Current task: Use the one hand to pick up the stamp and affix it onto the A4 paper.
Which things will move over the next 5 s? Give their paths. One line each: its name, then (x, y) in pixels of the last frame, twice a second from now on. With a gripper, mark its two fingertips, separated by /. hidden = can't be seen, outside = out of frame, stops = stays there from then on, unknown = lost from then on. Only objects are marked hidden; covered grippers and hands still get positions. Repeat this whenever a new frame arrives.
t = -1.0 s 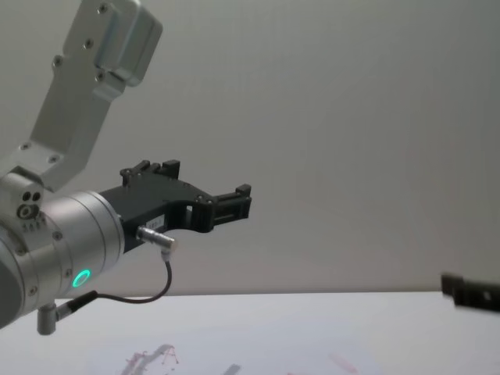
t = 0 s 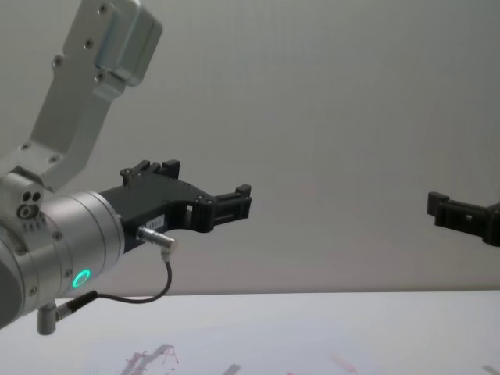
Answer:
wooden block stamp: hidden hidden hidden hidden hidden hidden hidden (498, 361) (437, 291) (395, 300) (358, 330)
right gripper: (433, 202)/(498, 180) (442, 211)/(498, 190) (488, 266)/(498, 241) outside outside outside outside outside (412, 270)/(432, 261) (383, 295)/(401, 285) (347, 326)/(363, 314)

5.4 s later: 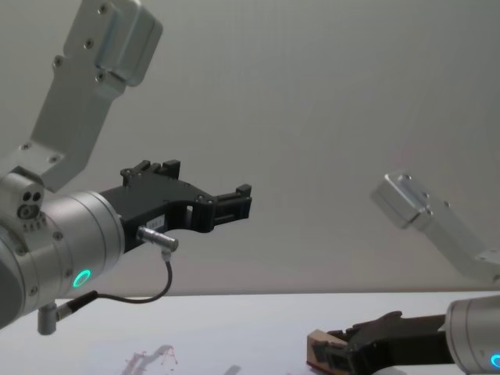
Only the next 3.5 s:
wooden block stamp: (329, 353) (326, 355) (334, 270) (410, 247) (482, 308) (498, 356) hidden hidden
right gripper: (317, 351)/(332, 338) (314, 352)/(330, 339) (324, 263)/(341, 255) (399, 240)/(419, 232) (466, 288)/(487, 279) outside outside outside

